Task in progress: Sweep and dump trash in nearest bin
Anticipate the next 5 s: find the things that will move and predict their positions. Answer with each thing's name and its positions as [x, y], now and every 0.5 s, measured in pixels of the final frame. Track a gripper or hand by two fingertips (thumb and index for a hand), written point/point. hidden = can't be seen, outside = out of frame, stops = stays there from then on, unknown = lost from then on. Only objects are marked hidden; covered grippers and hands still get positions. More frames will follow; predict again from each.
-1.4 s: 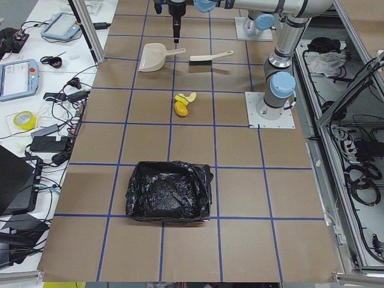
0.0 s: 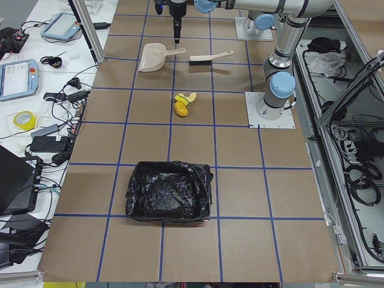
robot's left gripper: [177, 44]/[177, 32] [177, 44]/[177, 33] [174, 47]/[174, 35] [161, 50]/[162, 38] [157, 48]/[158, 37] [159, 50]/[160, 39] [162, 52]/[164, 42] [168, 55]/[170, 45] [174, 56]/[177, 46] [178, 56]/[181, 47] [180, 57]/[182, 50]
robot's right gripper: outside outside outside outside [182, 13]/[183, 5] [194, 29]/[194, 20] [208, 44]/[207, 34] [216, 54]/[214, 44] [221, 58]/[219, 49] [224, 61]/[223, 52] [224, 59]/[223, 56]

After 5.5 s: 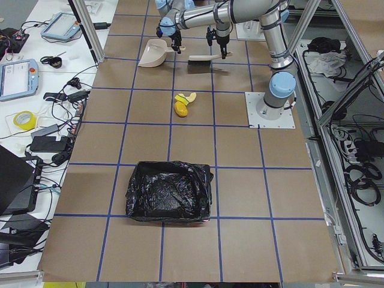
beige dustpan: [155, 53] [143, 52] [132, 52] [133, 72] [139, 92] [154, 110] [163, 119] [168, 124] [172, 128] stops
hand brush with black bristles: [205, 59] [203, 54] [201, 50] [197, 43] [194, 40] [192, 44] [193, 54] [197, 68] [200, 80] [199, 84] [197, 88]
human hand: outside outside [10, 11]/[15, 10] [13, 28]/[14, 31] [14, 40]/[13, 44] stops
robot's left gripper: [180, 55]/[181, 51] [170, 52]/[171, 48] [157, 54]/[159, 51] [151, 75]/[155, 72] [157, 104]/[163, 101] [160, 130]/[167, 128] [162, 143]/[169, 143] [163, 146]/[170, 146] [165, 148]/[172, 148] stops
robot's right gripper: [223, 59]/[223, 56] [221, 55]/[220, 52] [220, 50]/[219, 47] [218, 48]/[218, 45] [215, 46]/[215, 43] [212, 45]/[212, 42] [209, 51]/[209, 48] [214, 68]/[214, 64] [220, 81]/[220, 78] [219, 90]/[219, 87] [216, 93]/[217, 90]

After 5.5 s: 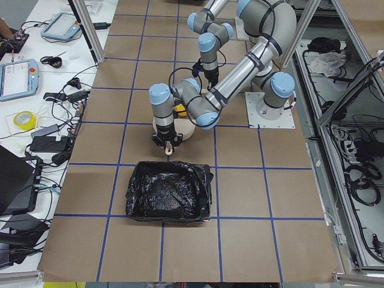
hand brush with black bristles: [196, 91] [193, 95] [191, 100] [188, 105] [187, 107] [187, 109] [182, 104] [176, 98] [177, 103] [177, 108] [177, 111]
orange oval bread roll: [181, 110] [180, 113] [180, 116] [179, 119] [178, 121] [178, 124] [178, 124] [178, 124] [178, 125] stops
robot's right gripper: [214, 95]/[215, 92] [209, 102]/[210, 99] [207, 104]/[208, 101] [202, 110]/[204, 107] [201, 112]/[202, 110] [200, 113]/[202, 111] [199, 102]/[201, 99] [192, 102]/[194, 99] [190, 107]/[192, 104] [190, 112]/[191, 110] [191, 117]/[192, 115]

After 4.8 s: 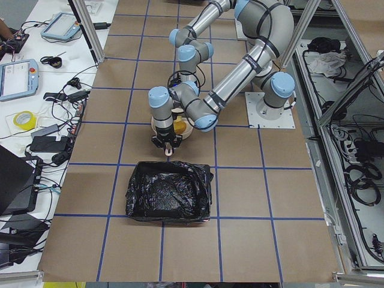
beige dustpan: [172, 128] [172, 128] [171, 127] [169, 123] [165, 121] [158, 119] [154, 144] [149, 169] [146, 191] [148, 193] [149, 195]
hand brush with black bristles: [177, 111] [178, 111] [177, 104] [171, 78] [168, 54] [167, 30] [177, 35] [187, 41] [197, 46] [199, 50] [202, 54]
orange oval bread roll: [179, 127] [180, 128] [181, 128] [179, 123] [176, 121] [171, 119] [167, 142] [164, 166] [162, 186] [171, 184] [179, 182]
yellow sponge piece: hidden hidden hidden hidden hidden hidden hidden hidden [155, 186] [163, 193] [171, 200]
curved croissant: [172, 119] hidden hidden hidden hidden [151, 115] [148, 137] [144, 161] [140, 181] hidden hidden
robot's left gripper: [167, 152]/[173, 152] [167, 152]/[173, 152] [167, 153]/[173, 152] [166, 148]/[173, 148] [165, 145]/[172, 144] [159, 146]/[167, 145] [160, 166]/[168, 163] [172, 200]/[181, 196] [167, 222]/[175, 218] [163, 232]/[172, 230] [155, 231]/[166, 231]
robot's right gripper: [190, 115]/[192, 112] [193, 119]/[194, 117] [194, 117]/[196, 115] [192, 88]/[193, 86] [186, 59]/[187, 57] [187, 33]/[187, 30] [204, 28]/[204, 25] [208, 35]/[208, 31] [214, 47]/[214, 43] [218, 53]/[217, 50] [220, 56]/[220, 53]

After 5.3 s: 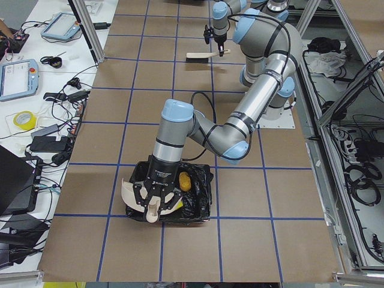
beige dustpan: [150, 196] [141, 166] [133, 137] [124, 108] [119, 82] [121, 64] [133, 55] [142, 50] [148, 50] [150, 52] [152, 53]
robot's left gripper: [145, 219]/[156, 221] [136, 185]/[147, 187] [137, 150]/[147, 150] [142, 126]/[151, 124] [144, 100]/[151, 97] [149, 74]/[154, 71] [162, 58]/[165, 55] [169, 53]/[171, 50] [173, 53]/[175, 49] [176, 54]/[177, 51] [178, 54]/[179, 51]
robot's right gripper: [221, 57]/[220, 54] [221, 57]/[220, 54] [220, 59]/[219, 51] [215, 55]/[214, 45] [203, 40]/[202, 30] [192, 13]/[191, 4] outside outside outside outside outside

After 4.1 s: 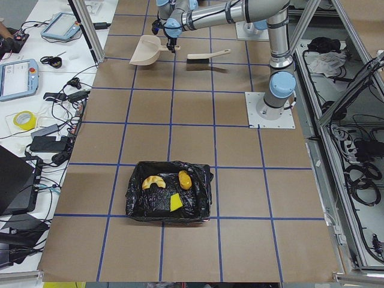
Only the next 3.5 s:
beige dustpan: [149, 50] [151, 52] [153, 53] [154, 54] stops
robot's left gripper: [174, 54]/[175, 50] [176, 54]/[177, 50] [178, 55]/[179, 51] [178, 55]/[179, 52] [178, 55]/[179, 47] [172, 54]/[174, 44] [165, 57]/[167, 45] [168, 52]/[169, 40]

